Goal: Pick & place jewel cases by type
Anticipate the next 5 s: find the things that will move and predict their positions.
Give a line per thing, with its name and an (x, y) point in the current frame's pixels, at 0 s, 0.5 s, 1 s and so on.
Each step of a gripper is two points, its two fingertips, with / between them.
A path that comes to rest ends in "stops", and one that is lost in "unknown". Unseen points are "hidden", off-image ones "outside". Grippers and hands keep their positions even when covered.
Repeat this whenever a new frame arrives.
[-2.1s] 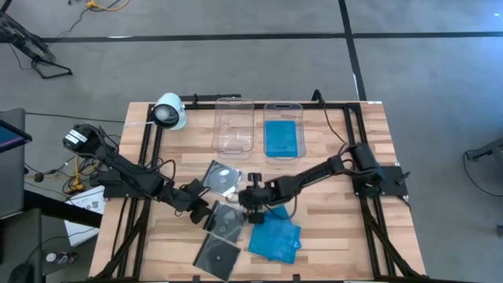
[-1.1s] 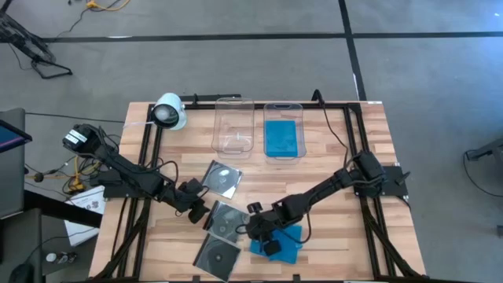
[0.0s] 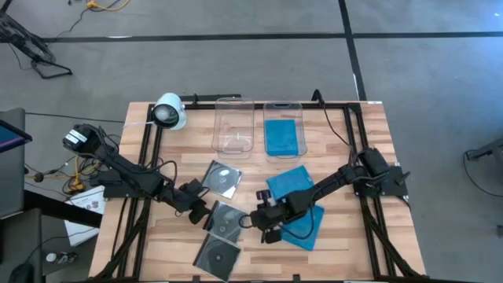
robot's left gripper: (208, 206)/(211, 214) (206, 215)/(211, 220) (211, 219)/(216, 223) (215, 218)/(219, 223) (216, 216)/(220, 221) (217, 220)/(219, 226) (219, 215)/(221, 222) (219, 211)/(221, 217) (218, 211)/(219, 214) stops
robot's right gripper: (257, 221)/(256, 216) (253, 234)/(251, 229) (249, 233)/(248, 228) (247, 228)/(246, 223) (248, 225)/(247, 220) (249, 221)/(248, 216) (250, 220)/(250, 215) (246, 214)/(246, 210) stops

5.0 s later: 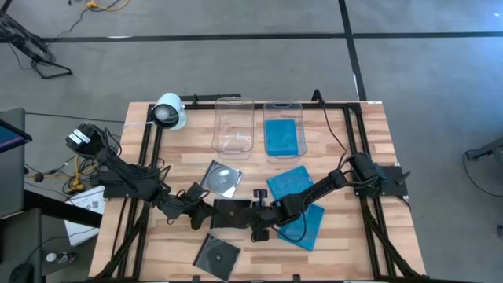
black CD jewel case: (231, 214) (233, 210) (230, 184) (225, 144) (224, 120) (230, 119) (234, 122) (234, 125) (234, 131) (233, 137) (234, 138)
robot's left gripper: (219, 212)/(219, 213) (220, 211)/(220, 212) (218, 191)/(218, 191) (212, 146)/(212, 147) (211, 123)/(211, 123) (223, 116)/(224, 117) (228, 120)/(229, 120) (225, 121)/(225, 122) (229, 127)/(230, 127) stops
robot's right gripper: (250, 214)/(250, 209) (256, 209)/(256, 204) (270, 196)/(271, 192) (271, 194)/(272, 190) (273, 189)/(274, 185) (276, 186)/(278, 181) (285, 182)/(287, 178) stops

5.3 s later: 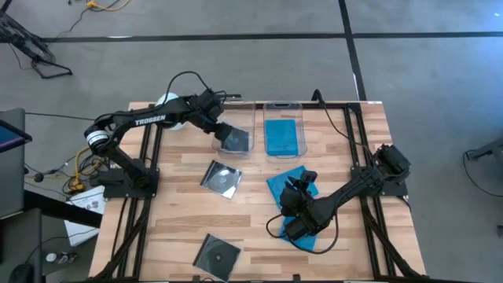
robot's left gripper: (222, 131)/(227, 134) (220, 126)/(225, 130) (203, 143)/(207, 150) (198, 158)/(203, 163) (200, 162)/(205, 167) (204, 168)/(208, 172) (207, 171)/(211, 175) (210, 177)/(213, 182) (210, 181)/(213, 187) (208, 186)/(211, 193) (209, 176)/(212, 183)
robot's right gripper: (286, 181)/(288, 177) (286, 182)/(288, 178) (269, 193)/(270, 189) (248, 207)/(248, 202) (247, 207)/(248, 202) (242, 206)/(243, 201) (241, 196)/(242, 191) stops

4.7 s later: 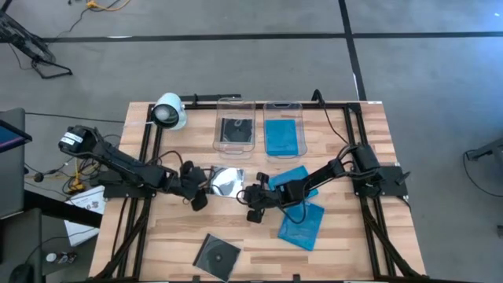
black CD jewel case: (226, 182) (228, 181) (227, 187) (224, 194) stops
robot's left gripper: (210, 181)/(212, 189) (209, 177)/(212, 184) (210, 189)/(211, 195) (207, 200)/(207, 206) (208, 201)/(209, 207) (196, 195)/(198, 200) (194, 195)/(197, 200) (197, 192)/(200, 196) (201, 184)/(204, 189) (205, 186)/(208, 191) (205, 194)/(207, 199)
robot's right gripper: (243, 198)/(245, 193) (244, 199)/(245, 194) (244, 199)/(245, 194) (247, 206)/(247, 201) (246, 209)/(246, 205) (245, 200)/(245, 195) (241, 200)/(242, 196) (242, 202)/(242, 198) (243, 203)/(243, 198) (245, 208)/(245, 203) (246, 206)/(246, 201)

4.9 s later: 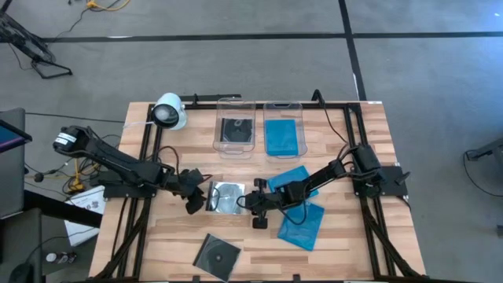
robot's left gripper: (205, 195)/(207, 200) (200, 191)/(206, 196) (205, 194)/(212, 199) (207, 194)/(214, 198) (210, 199)/(217, 202) (213, 199)/(220, 204) (214, 198)/(220, 203) (216, 196)/(220, 200) stops

